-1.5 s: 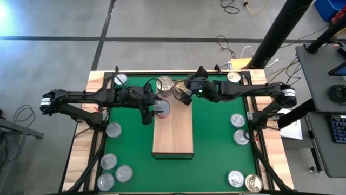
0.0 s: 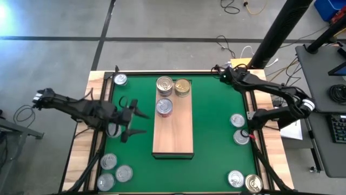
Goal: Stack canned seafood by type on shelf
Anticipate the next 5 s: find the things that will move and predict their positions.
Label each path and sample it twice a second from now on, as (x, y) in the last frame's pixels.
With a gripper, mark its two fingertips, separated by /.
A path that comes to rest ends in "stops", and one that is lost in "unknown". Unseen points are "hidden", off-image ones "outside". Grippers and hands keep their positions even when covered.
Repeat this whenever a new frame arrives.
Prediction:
small pink-labelled can: hidden hidden hidden hidden (199, 82) (195, 80) (194, 79) (193, 79) (195, 77) (198, 75) (196, 84)
robot's left gripper: (150, 119)/(147, 131) (144, 132)/(141, 143) (139, 132)/(138, 142) (141, 132)/(140, 142) (143, 131)/(141, 142) (145, 121)/(146, 131) (143, 108)/(147, 117) (142, 105)/(147, 113) (143, 106)/(148, 114) (143, 107)/(148, 116) (143, 112)/(146, 123)
robot's right gripper: (229, 77)/(241, 81) (230, 73)/(234, 75) (228, 80)/(229, 81) (218, 81)/(219, 81) (202, 81)/(204, 79) (195, 85)/(200, 77) (195, 84)/(199, 76) (193, 79)/(194, 69) (194, 84)/(193, 77) (197, 80)/(198, 76) (213, 97)/(214, 92)

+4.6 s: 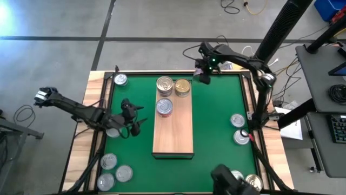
wooden shelf with black frame: (173, 119) (173, 119) (173, 119) (173, 119) (172, 119) (170, 119) (166, 119) (166, 119) (166, 118) (167, 118) (170, 117)
red can with silver lid: (164, 108) (164, 108) (164, 108) (164, 108) (164, 108) (161, 108) (157, 107) (157, 107) (158, 107) stops
tall silver pull-tab can: (164, 86) (164, 86) (164, 86) (164, 86) (164, 86) (161, 86) stops
gold-lidded can: (182, 88) (182, 88) (182, 88) (182, 88) (182, 88) (179, 88) stops
small pink-labelled can: (199, 74) (196, 87) (192, 100) (189, 113) (187, 113) (184, 113) (180, 113) (180, 113) (178, 111) (176, 109) (177, 106)
robot's left gripper: (144, 108)/(148, 118) (142, 111)/(146, 122) (144, 114)/(146, 125) (145, 118)/(146, 130) (145, 118)/(146, 130) (145, 118)/(146, 130) (145, 119)/(146, 131) (138, 129)/(139, 139) (139, 123)/(141, 133) (145, 123)/(146, 133) (148, 115)/(150, 125)
robot's right gripper: (199, 79)/(200, 75) (212, 104)/(213, 99) (193, 107)/(193, 106) (188, 116)/(191, 116) (187, 110)/(192, 109) (179, 113)/(185, 108) (187, 111)/(193, 105) (190, 124)/(192, 114) (181, 119)/(184, 109) (183, 112)/(186, 104) (192, 115)/(195, 107)

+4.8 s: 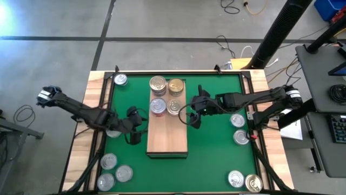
wooden shelf with black frame: (167, 118) (173, 116) (180, 114) (181, 114) (181, 114) (181, 114) (181, 114) (181, 113) (178, 105) (179, 103) (181, 100)
red can with silver lid: (158, 107) (164, 105) (169, 104) (170, 103) (170, 103) (170, 103) (170, 103) (170, 102) (169, 94) (170, 91) (171, 89)
tall silver pull-tab can: (158, 86) (162, 84) (167, 83) (168, 83) (168, 83) (168, 83) (168, 83) (168, 82) (169, 73) (170, 71) (171, 69)
gold-lidded can: (176, 87) (180, 85) (184, 83) (185, 82) (185, 82) (185, 82) (185, 82) (185, 82) (186, 75) (187, 73) (188, 70)
small pink-labelled can: (175, 107) (180, 105) (185, 103) (187, 102) (187, 102) (187, 102) (187, 102) (187, 102) (185, 94) (186, 92) (187, 89)
robot's left gripper: (147, 121)/(149, 131) (148, 104)/(151, 113) (160, 99)/(162, 109) (156, 93)/(160, 102) (151, 134)/(150, 145) (149, 165)/(147, 177) (162, 159)/(165, 170) (164, 142)/(169, 151) (164, 128)/(170, 135) (165, 122)/(171, 130) (166, 130)/(171, 138)
robot's right gripper: (186, 113)/(189, 105) (203, 117)/(206, 109) (217, 125)/(222, 118) (224, 138)/(230, 132) (225, 165)/(230, 158) (240, 184)/(246, 178) outside/(238, 188) (233, 194)/(238, 186) (229, 185)/(233, 176) (226, 183)/(230, 175) (225, 185)/(230, 176)

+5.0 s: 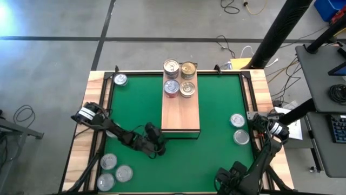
robot's left gripper: (166, 130)/(171, 138) (156, 136)/(160, 146) (150, 154)/(150, 167) (147, 167)/(145, 181) (149, 166)/(148, 182) (151, 165)/(150, 180) (151, 164)/(150, 180) (151, 166)/(150, 181) (152, 165)/(151, 180) (157, 167)/(156, 183) (161, 153)/(166, 166)
robot's right gripper: (225, 185)/(230, 176) (223, 182)/(227, 173) (220, 181)/(225, 171) (228, 187)/(232, 177) (224, 183)/(227, 174) (223, 183)/(226, 172) (222, 182)/(225, 172) (222, 182)/(226, 172) (221, 182)/(225, 171) (218, 180)/(222, 170) (216, 174)/(213, 164)

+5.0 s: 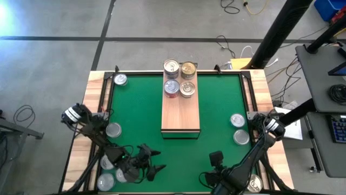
plain silver can: hidden hidden hidden hidden hidden hidden (236, 179) (235, 178) (228, 178) (215, 174) (214, 174)
pale gold pull-tab can: (254, 183) hidden hidden (254, 183) hidden hidden hidden hidden hidden (228, 163) (220, 159)
robot's left gripper: (161, 153)/(166, 166) (167, 138)/(175, 148) (174, 140)/(181, 153) (175, 148)/(178, 162) (170, 174)/(164, 192) (171, 179)/outside (173, 181)/outside (171, 181)/outside (169, 175)/(165, 192) (169, 173)/(166, 190) (168, 165)/(167, 181)
robot's right gripper: (216, 174)/(213, 164) (230, 167)/(227, 158) (229, 170)/(226, 160) (218, 181)/(217, 170) (203, 190)/(204, 178) (224, 194)/(228, 185) outside/(256, 186) (258, 187)/(260, 183) (245, 177)/(245, 177) (230, 164)/(230, 164) (243, 165)/(243, 165)

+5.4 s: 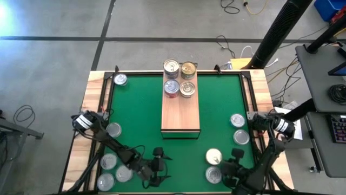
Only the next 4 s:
plain silver can: (214, 174) (214, 174) (212, 175) (210, 176) (208, 177) (207, 176) (207, 178) (207, 180) (207, 183)
pale gold pull-tab can: (214, 157) (212, 156) (209, 155) (206, 155) (203, 154) (202, 152) (202, 155) (202, 158) (202, 162)
robot's left gripper: (172, 161)/(171, 177) (180, 157)/(179, 173) (189, 160)/(188, 176) (200, 162)/(199, 177) (201, 161)/(199, 176) (202, 161)/(200, 175) (194, 166)/(193, 182) (193, 159)/(194, 174) (199, 161)/(200, 175)
robot's right gripper: (226, 161)/(226, 161) (229, 162)/(231, 157) (218, 163)/(221, 150) (205, 165)/(205, 150) (202, 163)/(203, 149) (200, 158)/(202, 146) (206, 163)/(206, 153) (207, 164)/(207, 154) (201, 170)/(200, 155)

